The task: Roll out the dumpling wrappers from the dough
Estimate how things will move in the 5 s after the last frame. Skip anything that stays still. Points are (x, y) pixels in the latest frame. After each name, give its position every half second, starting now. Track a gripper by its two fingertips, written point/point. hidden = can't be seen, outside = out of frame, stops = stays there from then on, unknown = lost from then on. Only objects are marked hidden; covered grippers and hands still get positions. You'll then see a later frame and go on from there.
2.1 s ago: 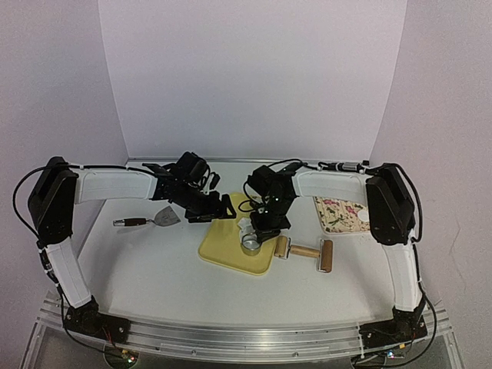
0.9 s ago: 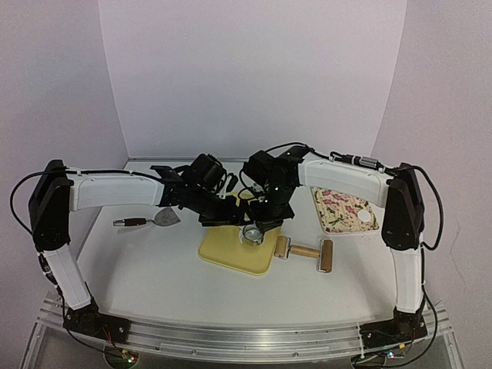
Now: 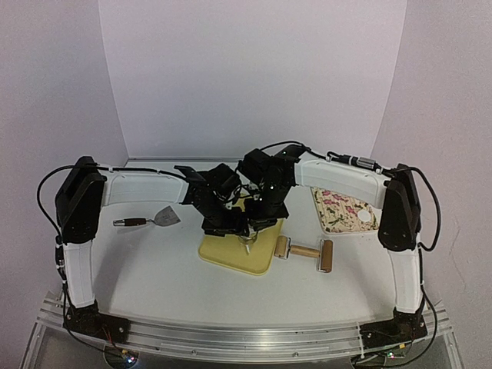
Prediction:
metal ring cutter: (248, 235) (249, 236) (260, 229) (275, 226) (289, 223) (302, 221) stops
metal spatula with wooden handle: (151, 219) (151, 219) (151, 219) (151, 219) (151, 219) (152, 220) (156, 223) (160, 220) (157, 219) (157, 219) (162, 216)
round dough wrapper: (248, 235) (253, 245) stops
white dough scrap: (247, 238) hidden (251, 227) stops
left gripper: (248, 234)/(244, 234) (247, 232)/(238, 233) (234, 205)/(213, 214) (211, 206)/(189, 214) (187, 207)/(166, 214) (168, 210)/(146, 216) (177, 226)/(153, 234) (172, 223)/(147, 228) (148, 215)/(125, 234) (157, 224)/(145, 243) (155, 223)/(149, 233)
right gripper: (253, 227)/(257, 231) (254, 228)/(257, 232) (265, 221)/(270, 225) (280, 214)/(290, 217) (295, 206)/(310, 208) (309, 198)/(328, 199) (317, 184)/(337, 188) (310, 184)/(329, 188) (284, 189)/(302, 191) stops

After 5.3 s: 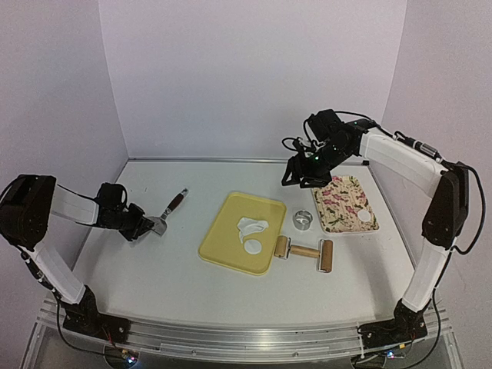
metal spatula with wooden handle: (165, 214) (165, 204) (200, 204) (220, 204) (221, 202) (234, 203) (254, 213) (272, 223) (287, 232) (282, 235) (280, 236)
left gripper: (154, 223)/(151, 228) (152, 208)/(150, 213) (181, 205)/(179, 209) (197, 203)/(195, 207) (199, 202)/(197, 206) (203, 199)/(197, 213) (206, 208)/(197, 219) (210, 218)/(197, 224) (213, 225)/(198, 229) (210, 227)/(202, 229) (210, 228)/(204, 230)
right gripper: (282, 184)/(301, 187) (277, 180)/(297, 184) (264, 185)/(281, 195) (254, 188)/(265, 200) (251, 189)/(256, 197) (261, 193)/(264, 199) (276, 200)/(280, 206) (290, 208)/(296, 214) (301, 214)/(308, 220) (298, 217)/(304, 223) (295, 218)/(302, 224)

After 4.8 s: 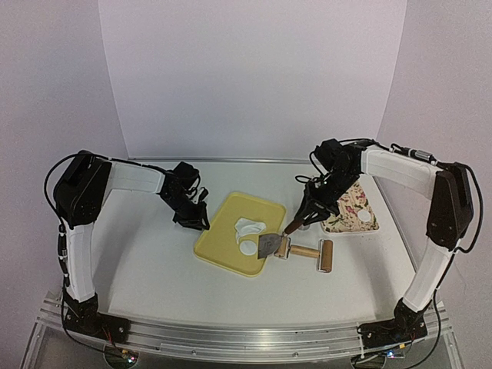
metal spatula with wooden handle: (280, 237) (279, 236) (276, 237) (268, 239) (259, 241) (253, 238) (248, 229) (244, 216) (246, 202) (260, 186) (308, 180)
round dough wrapper: (248, 248) (248, 248) (245, 248) (243, 249) (238, 248) (230, 243) (225, 231) (222, 218) (223, 202) (236, 185) (289, 180)
white dough scrap: (248, 228) (249, 228) (250, 228) (249, 228) (248, 228) (246, 228) (242, 227) (235, 227) (231, 219) (222, 210) (221, 209)
left gripper: (209, 228)/(204, 230) (211, 228)/(206, 230) (211, 228)/(208, 231) (211, 228)/(208, 231) (211, 228)/(208, 231) (212, 228)/(208, 230) (212, 228)/(208, 230) (213, 227)/(209, 229) (214, 227)/(210, 228) (217, 226)/(210, 227) (202, 209)/(188, 214)
right gripper: (295, 219)/(302, 224) (295, 218)/(302, 224) (293, 219)/(299, 225) (287, 222)/(294, 228) (280, 225)/(286, 231) (275, 224)/(280, 230) (272, 215)/(277, 222) (272, 204)/(276, 210) (276, 191)/(281, 198) (288, 178)/(292, 185) (329, 171)/(334, 178)

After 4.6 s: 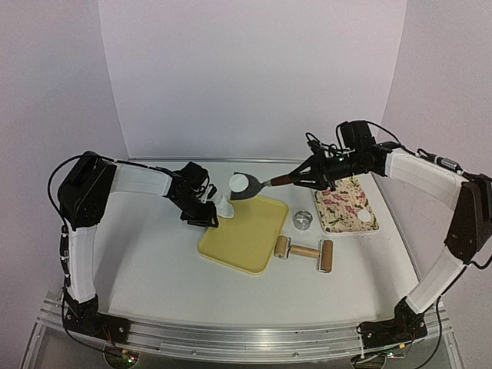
metal spatula with wooden handle: (262, 184) (315, 179) (356, 179) (361, 190) (359, 191) (353, 191) (360, 185) (316, 231) (306, 262) (306, 268) (306, 274)
round dough wrapper: (238, 183) (296, 179) (342, 181) (349, 195) (346, 198) (334, 201) stops
left gripper: (218, 226)/(210, 227) (199, 206)/(184, 213) (185, 192)/(164, 202) (181, 192)/(160, 202) (179, 194)/(158, 204) (177, 196)/(156, 206) (172, 190)/(150, 200) (168, 192)/(144, 202) (167, 195)/(144, 205) stops
right gripper: (289, 176)/(294, 183) (336, 170)/(340, 177) (370, 169)/(375, 174) (371, 176)/(376, 181) (367, 177)/(372, 180) (358, 177)/(363, 178) (368, 172)/(373, 175) (340, 218)/(345, 226) (333, 242)/(342, 248) (336, 239)/(353, 245) (339, 233)/(363, 238)

